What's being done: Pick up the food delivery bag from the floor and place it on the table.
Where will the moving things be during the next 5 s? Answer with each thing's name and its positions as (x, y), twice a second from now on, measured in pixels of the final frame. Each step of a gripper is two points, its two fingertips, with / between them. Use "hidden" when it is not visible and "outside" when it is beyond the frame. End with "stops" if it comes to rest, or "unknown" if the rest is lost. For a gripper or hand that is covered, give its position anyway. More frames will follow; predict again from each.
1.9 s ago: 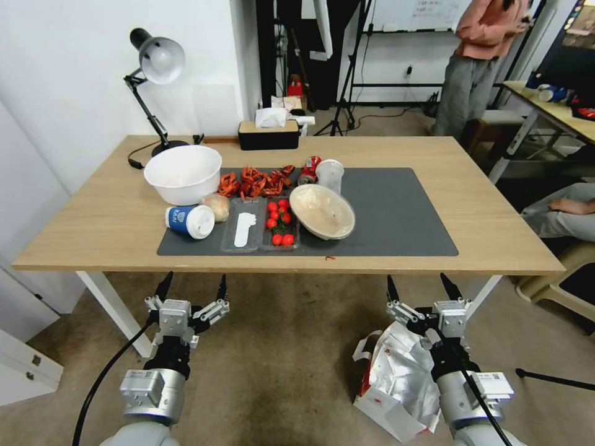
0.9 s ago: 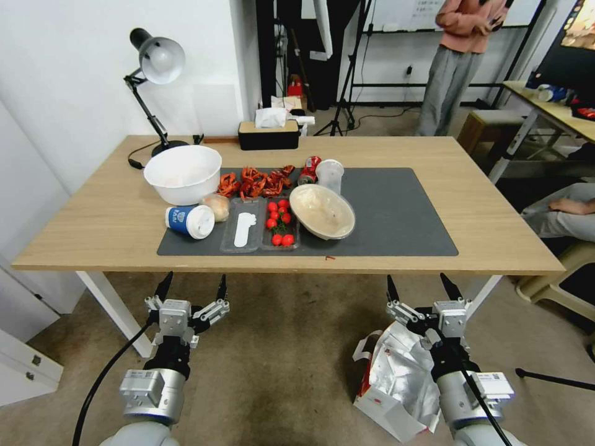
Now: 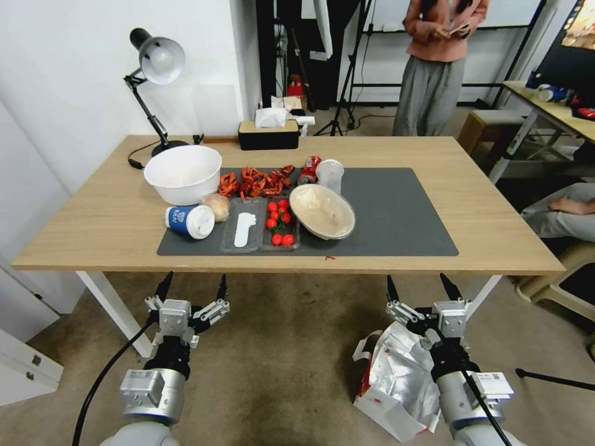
red and white delivery bag: (402, 381) (402, 381) (402, 381) (402, 381) (404, 379) (406, 376) (408, 374) (410, 372) (412, 369) (415, 367) (417, 365)
robot's left gripper: (175, 273)/(225, 275) (198, 281)/(242, 275) (193, 279)/(236, 272) (189, 281)/(232, 272) stops
robot's right gripper: (439, 277)/(389, 279) (427, 295)/(380, 296) (424, 291)/(378, 293) stops

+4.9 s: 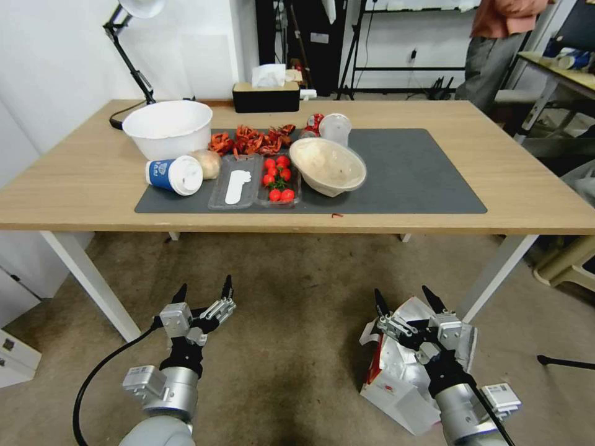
red and white delivery bag: (416, 365) (419, 362) (422, 360) (425, 358) (429, 356) (432, 353) (435, 350) (438, 347) (441, 343) (444, 341) (446, 339)

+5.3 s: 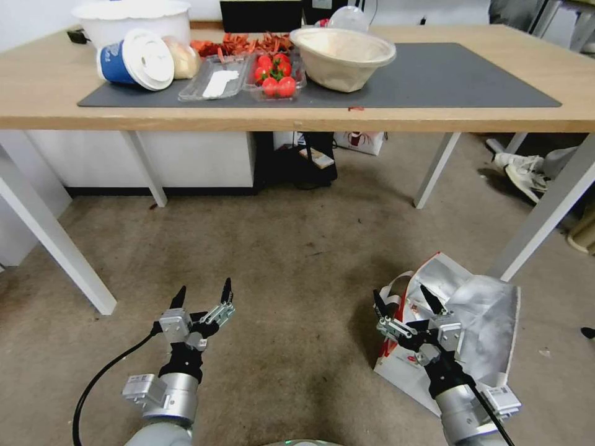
red and white delivery bag: (448, 337) (448, 338) (447, 338) (447, 338) (448, 338) (450, 338) (449, 338) (448, 338) (446, 338) (447, 337) (439, 325)
robot's left gripper: (187, 286)/(230, 279) (191, 286)/(234, 280) (196, 285)/(239, 282) (200, 287)/(242, 282) (200, 290)/(242, 285) (199, 290)/(241, 285) (197, 289)/(239, 283) (196, 288)/(238, 282) (193, 287)/(235, 280) stops
robot's right gripper: (421, 287)/(376, 292) (425, 286)/(379, 290) (522, 297)/(465, 288) (549, 333)/(494, 323) (523, 335)/(473, 327) (522, 346)/(471, 337) (522, 354)/(470, 343) (517, 354)/(470, 343) (500, 350)/(483, 346) (491, 346)/(491, 346) (476, 312)/(476, 312)

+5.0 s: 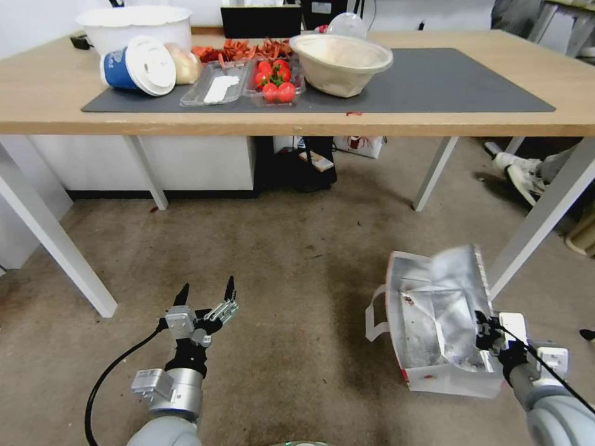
red and white delivery bag: (439, 325) (390, 313) (398, 332) (446, 358) (444, 367) (442, 369) (439, 371) stops
robot's right gripper: (476, 312)/(476, 312) (420, 293)/(420, 293) (419, 287)/(419, 287) (444, 301)/(444, 301) (443, 312)/(443, 312) (439, 313)/(439, 314) (437, 320)/(437, 321) stops

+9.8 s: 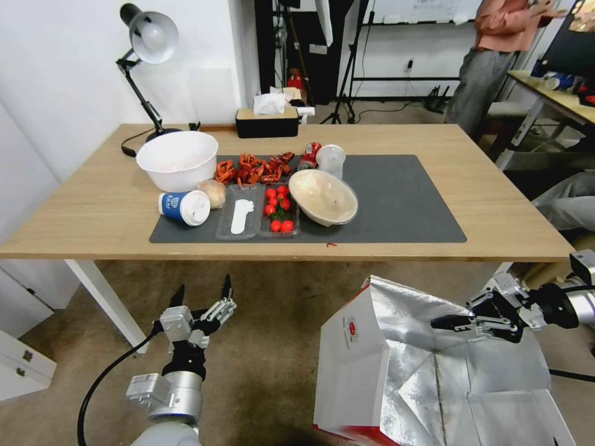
red and white delivery bag: (437, 375) (437, 375) (437, 375) (437, 375) (437, 375) (442, 370) (439, 314) (433, 246) (420, 155) (443, 105) (465, 124)
robot's right gripper: (435, 325)/(435, 325) (434, 325)/(434, 325) (433, 326)/(433, 326) (433, 325)/(433, 326) (434, 326)/(434, 327) (439, 321)/(439, 321) (460, 275)/(460, 276) (468, 180)/(468, 181) (459, 106)/(459, 106) (512, 77)/(512, 77) (519, 118)/(519, 117)

